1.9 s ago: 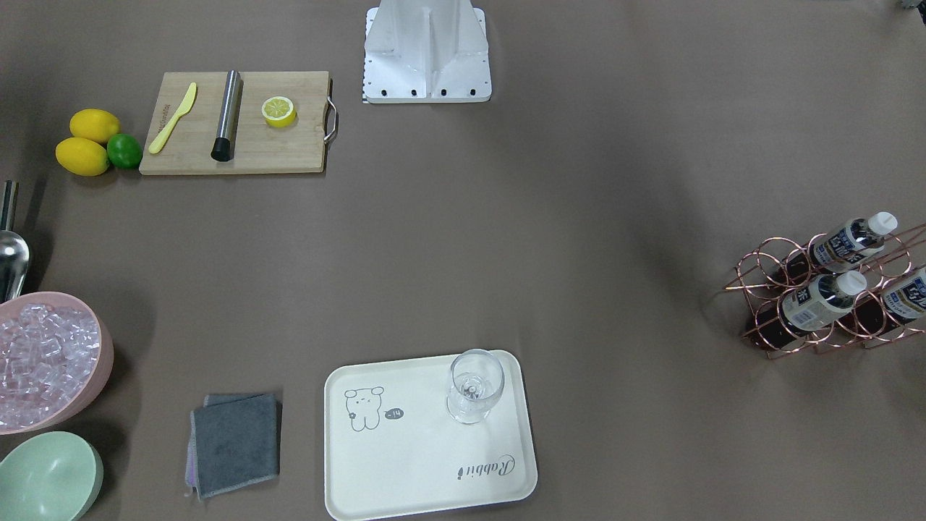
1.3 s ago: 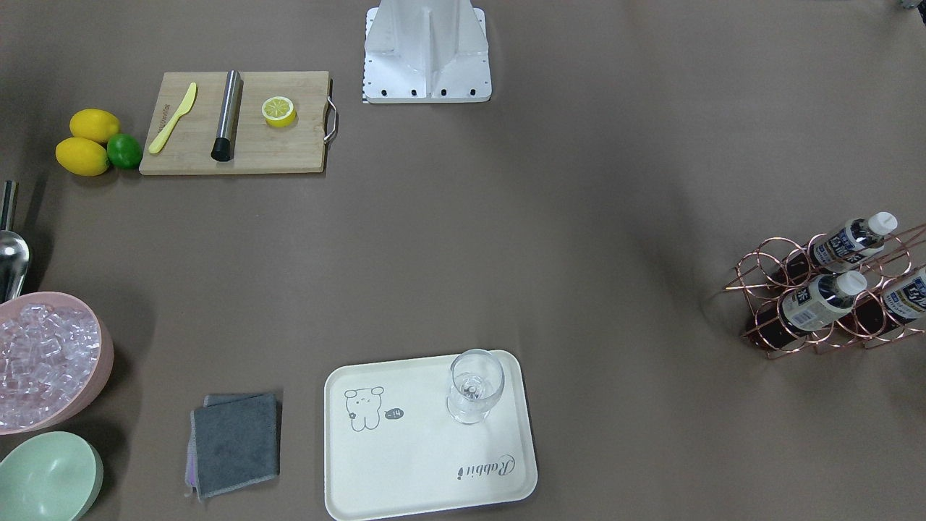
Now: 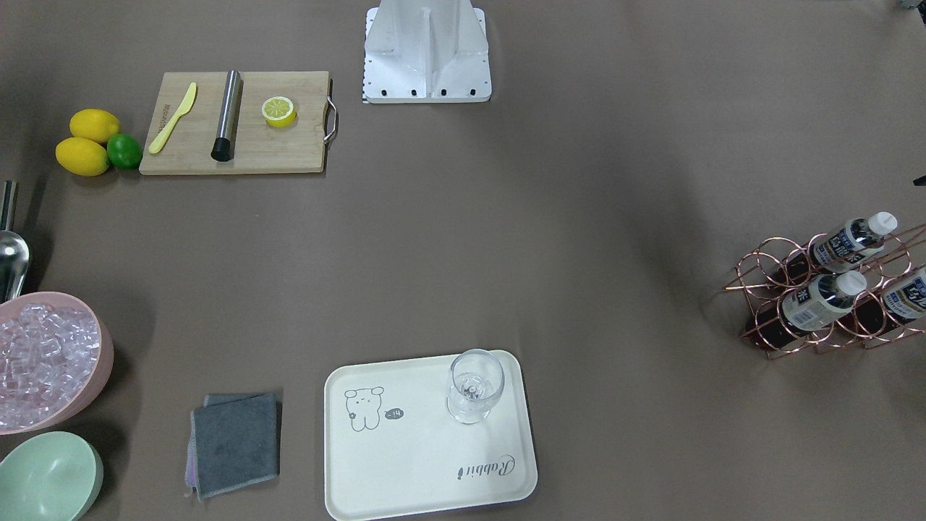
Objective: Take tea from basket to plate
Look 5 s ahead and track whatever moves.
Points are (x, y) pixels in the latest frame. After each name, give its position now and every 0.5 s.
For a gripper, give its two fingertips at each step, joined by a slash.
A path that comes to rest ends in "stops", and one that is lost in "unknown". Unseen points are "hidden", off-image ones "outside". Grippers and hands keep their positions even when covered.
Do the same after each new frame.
copper wire basket: (838, 289) (838, 289) (838, 288) (838, 288) (838, 289) (838, 289) (832, 284) (821, 275) (803, 268) (745, 269) (684, 264)
tea bottle with pale label: (807, 310) (807, 310) (807, 310) (807, 310) (807, 310) (807, 310) (801, 307) (790, 303) (768, 299) (697, 295) (628, 289)
tea bottle with dark label: (835, 252) (835, 252) (835, 252) (835, 252) (835, 252) (835, 252) (830, 247) (822, 240) (806, 235) (751, 236) (690, 233)
tea bottle with dark label: (897, 302) (897, 302) (897, 302) (897, 302) (897, 302) (897, 302) (895, 299) (890, 292) (876, 289) (818, 301) (755, 303)
right gripper: outside outside outside outside outside outside outside outside outside (836, 187)/(829, 166) (784, 187)/(778, 166)

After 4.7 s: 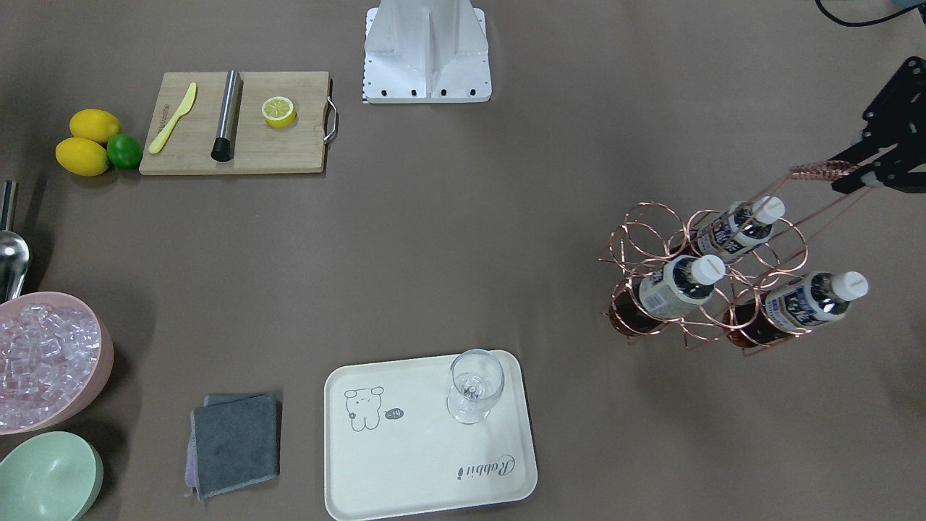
copper wire basket: (719, 269) (656, 261) (589, 253) (505, 245) (462, 221) (425, 202) stops
tea bottle with pale label: (666, 294) (598, 286) (527, 279) (446, 269) (406, 248) (371, 230) stops
tea bottle with dark label: (726, 236) (662, 231) (594, 225) (512, 216) (468, 193) (430, 174) stops
tea bottle with dark label: (793, 307) (725, 301) (654, 294) (569, 278) (525, 251) (486, 228) stops
left gripper: outside outside outside outside outside outside outside outside outside (93, 304)/(162, 265) (159, 291)/(225, 247)
right gripper: (836, 187)/(829, 166) (743, 187)/(739, 166) (646, 185)/(645, 165) (541, 172)/(542, 152) (480, 156)/(482, 138) (429, 141)/(431, 125) (430, 136)/(433, 119) stops

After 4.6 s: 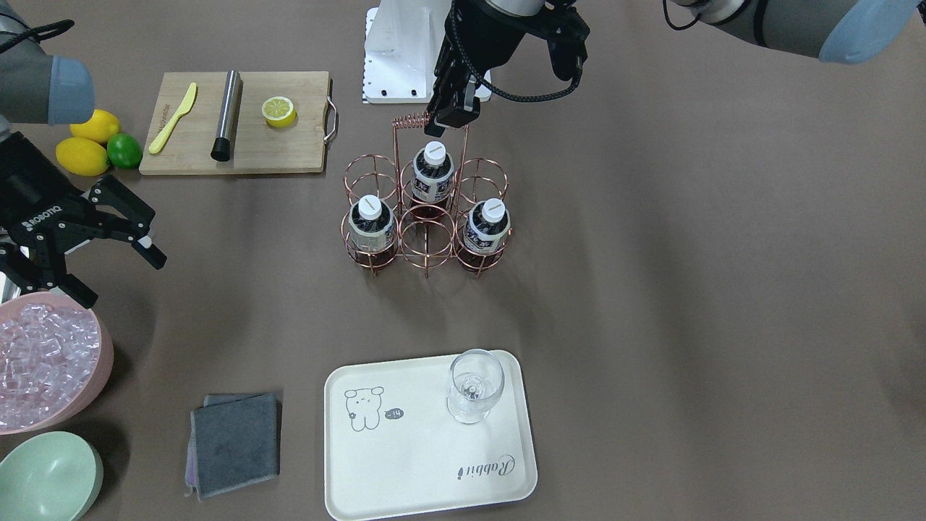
left gripper: (93, 304)/(162, 265) (172, 288)/(238, 244) (251, 272)/(313, 223) (295, 260)/(356, 209) (315, 251)/(374, 202) (336, 243)/(394, 198) (339, 239)/(395, 194) (341, 235)/(396, 190) (347, 229)/(395, 188) (354, 223)/(392, 190) (355, 222)/(389, 197)

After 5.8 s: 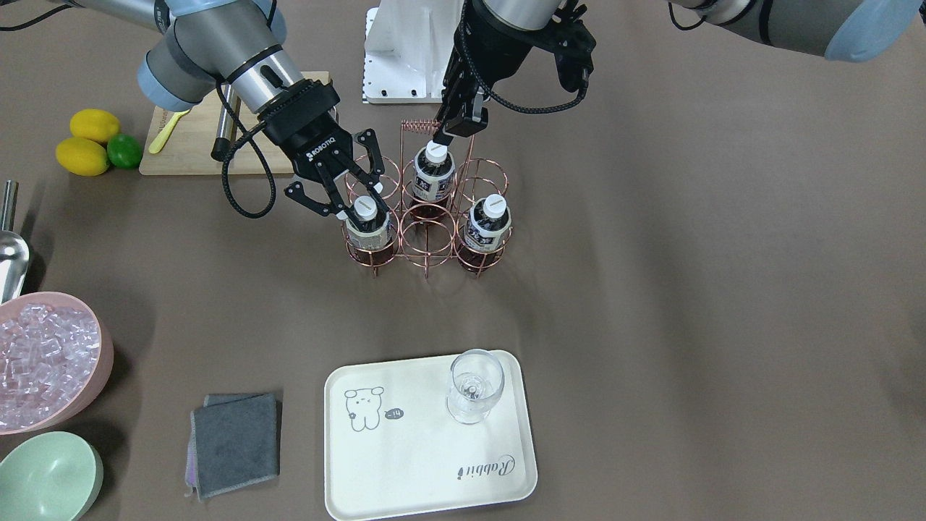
copper wire basket: (427, 207) (428, 207) (428, 207) (428, 207) (428, 207) (428, 207) (428, 207) (450, 230) (477, 258) (569, 259) (667, 258)
tea bottle with pale label: (369, 230) (370, 223) (361, 213) (345, 203) (330, 193) (302, 203) (269, 223) (292, 307) (331, 408) (353, 420) (373, 425)
tea bottle with dark label: (431, 178) (433, 179) (434, 179) (435, 179) (435, 179) (435, 179) (435, 179) (456, 201) (482, 228) (576, 232) (677, 234)
tea bottle with dark label: (485, 230) (486, 230) (486, 230) (486, 231) (486, 231) (487, 232) (487, 232) (513, 255) (545, 285) (630, 298) (720, 310)
left gripper: (357, 221)/(383, 207) (357, 213)/(382, 198) (344, 200)/(369, 184) (324, 184)/(349, 166) (303, 168)/(329, 149) (269, 180)/(297, 159) (229, 204)/(261, 182) (254, 297)/(286, 276) (294, 408)/(326, 388) (324, 421)/(355, 402) (353, 425)/(382, 407)
right gripper: (440, 142)/(443, 123) (440, 142)/(443, 123) (440, 142)/(443, 123) (441, 142)/(444, 124) (441, 142)/(444, 124) (442, 143)/(445, 125) (444, 144)/(446, 126) (478, 155)/(479, 135) (520, 167)/(521, 147) (640, 181)/(641, 160) (768, 195)/(767, 175)

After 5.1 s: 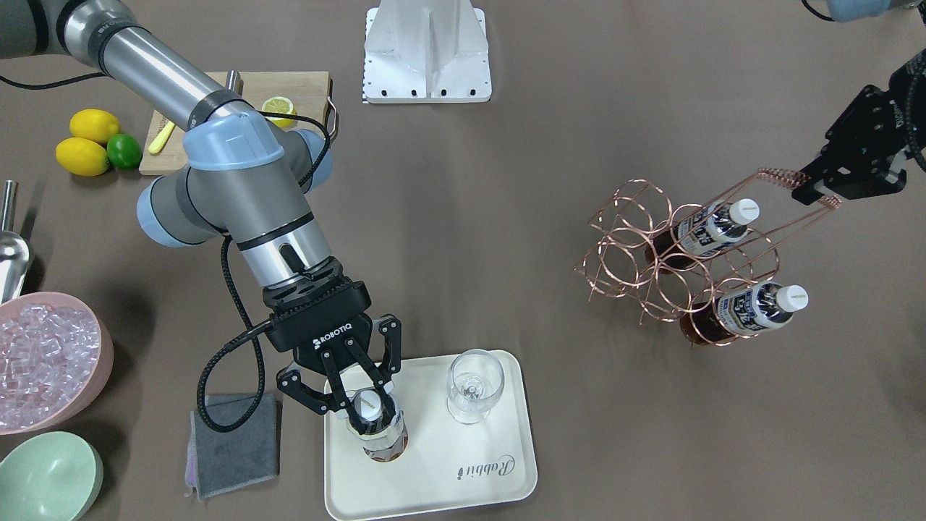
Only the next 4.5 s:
copper wire basket: (692, 258) (751, 262) (806, 266) (816, 260) (825, 257) (837, 280) (850, 303) (859, 322) (858, 330) (857, 337)
tea bottle with dark label: (702, 234) (770, 243) (832, 250) (848, 243) (851, 239) (864, 258) (880, 279) (890, 296) (884, 303) (878, 310)
tea bottle with dark label: (742, 313) (792, 319) (838, 323) (858, 316) (875, 314) (892, 333) (910, 352) (923, 367) (921, 372) (919, 376)
left gripper: (360, 426)/(389, 408) (358, 425)/(388, 409) (356, 425)/(387, 409) (352, 429)/(393, 407) (339, 429)/(411, 388) (246, 382)/(327, 345) (150, 334)/(235, 304) (80, 298)/(168, 274) outside outside
right gripper: (800, 198)/(799, 178) (862, 198)/(862, 178) (917, 197)/(919, 178) outside outside outside outside outside outside outside

